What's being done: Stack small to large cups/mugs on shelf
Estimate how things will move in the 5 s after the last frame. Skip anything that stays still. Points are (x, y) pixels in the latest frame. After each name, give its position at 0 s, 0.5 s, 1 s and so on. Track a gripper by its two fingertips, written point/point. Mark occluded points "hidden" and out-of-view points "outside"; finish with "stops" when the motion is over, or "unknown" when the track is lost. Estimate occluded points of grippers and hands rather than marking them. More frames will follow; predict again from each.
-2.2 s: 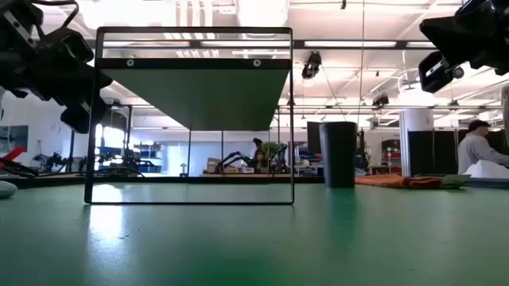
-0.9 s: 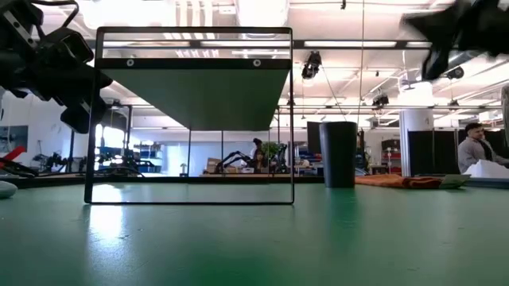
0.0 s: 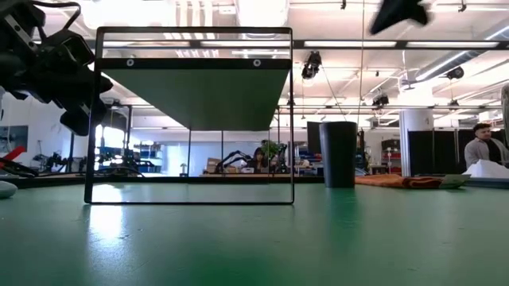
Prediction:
tall black cup: (339, 154) (339, 154) (339, 154) (340, 154) (341, 150) (342, 142) (284, 63) (247, 62) (240, 64) (238, 66) (238, 73)
left gripper: (113, 84)/(107, 109) (113, 84)/(107, 109) (113, 84)/(107, 109) (113, 84)/(107, 109) (113, 84)/(107, 109) (113, 84)/(107, 109) (113, 84)/(107, 109) (124, 43)/(114, 66) (135, 26)/(126, 37) (151, 29)/(143, 32) (176, 49)/(167, 55)
right gripper: (370, 32)/(373, 33) (341, 114)/(351, 118) (341, 113)/(352, 116) (341, 112)/(354, 115) (343, 115)/(354, 117) (347, 120)/(353, 121) (295, 47)/(300, 50) (261, 48)/(267, 51) (254, 50)/(260, 54) (251, 53)/(257, 57) (247, 60)/(254, 64)

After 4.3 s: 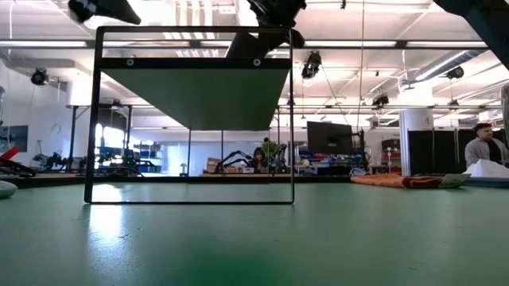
tall black cup: (239, 64) (238, 70) (237, 77) (237, 81) hidden hidden hidden hidden hidden hidden hidden
olive and teal mug: (507, 119) (507, 119) (507, 119) (507, 119) (507, 119) (507, 119) (507, 119) (507, 119) (507, 119) (500, 113) (469, 83)
left gripper: (141, 21)/(134, 22) (166, 41)/(157, 45) (192, 61)/(181, 69) (206, 74)/(194, 84) (206, 76)/(191, 86) (205, 79)/(188, 88) (179, 76)/(165, 86) (156, 74)/(145, 85) (148, 74)/(139, 86) stops
right gripper: (253, 50)/(258, 54) (249, 57)/(255, 61) (245, 64)/(252, 69) (240, 69)/(249, 74) (235, 70)/(245, 75) (230, 71)/(241, 77) (274, 38)/(283, 44) (338, 17)/(347, 22) (455, 33)/(471, 39) outside outside

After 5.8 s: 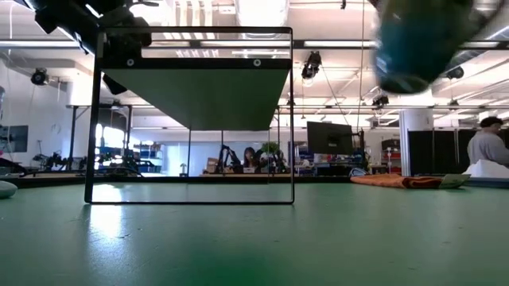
olive and teal mug: (420, 36) (299, 44) (221, 47) (222, 54) (230, 61) (231, 62) (228, 64) stops
left gripper: (151, 77)/(142, 90) (163, 77)/(152, 88) (181, 77)/(167, 87) (198, 75)/(184, 84) (201, 73)/(188, 82) (196, 75)/(183, 84) (193, 76)/(179, 85) (196, 75)/(181, 84) (192, 73)/(178, 82) (183, 75)/(169, 82) (184, 77)/(169, 84)
right gripper: (441, 12)/(456, 22) (314, 28)/(325, 38) (233, 36)/(243, 44) (230, 43)/(241, 51) (233, 50)/(243, 58) (231, 50)/(243, 58) (227, 46)/(242, 56) (225, 41)/(245, 53) (225, 43)/(250, 53) (240, 49)/(257, 56) (254, 56)/(264, 60)

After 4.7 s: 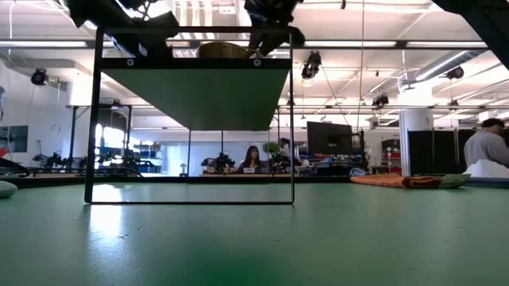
left gripper: (180, 76)/(165, 83) (187, 78)/(172, 85) (186, 77)/(171, 84) (171, 68)/(157, 77) (137, 45)/(122, 56) (100, 51)/(81, 60) (62, 57)/(40, 64) (24, 79)/(4, 86) outside outside outside
right gripper: (249, 52)/(261, 57) (258, 60)/(266, 62) (255, 62)/(266, 65) (260, 56)/(271, 59) (282, 34)/(289, 37) outside outside outside outside outside outside

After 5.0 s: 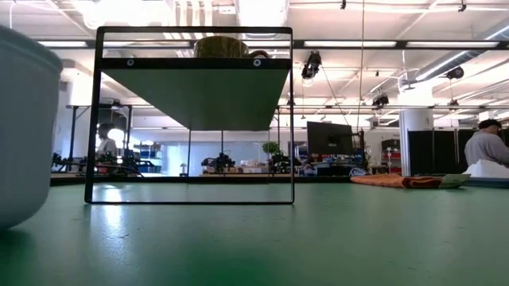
large pale blue mug: (10, 127) (12, 126) (11, 124) (7, 118) (9, 116) (21, 117) (35, 118) (54, 121) (87, 123) (91, 123) (107, 123)
left gripper: outside (44, 49)/(14, 52) (31, 64)/(6, 64) (12, 48)/(0, 52) outside outside outside outside outside outside outside

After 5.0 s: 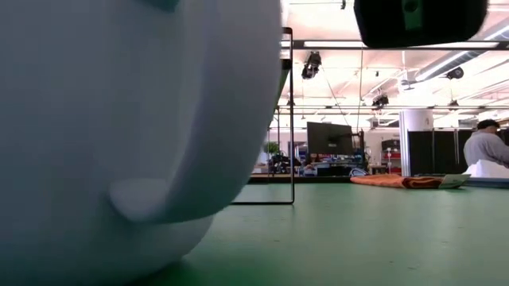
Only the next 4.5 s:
large pale blue mug: (107, 123) (130, 123) (151, 126) (142, 127) (131, 127) (131, 127) (131, 127) (138, 123) (170, 105) (175, 109)
right gripper: outside (261, 68)/(267, 83) (264, 60)/(274, 71) (265, 36)/(275, 43) (280, 10)/(289, 17) (340, 4)/(359, 25) (302, 38)/(326, 77) (306, 97)/(328, 81) (327, 66)/(348, 59) (329, 68)/(351, 59)

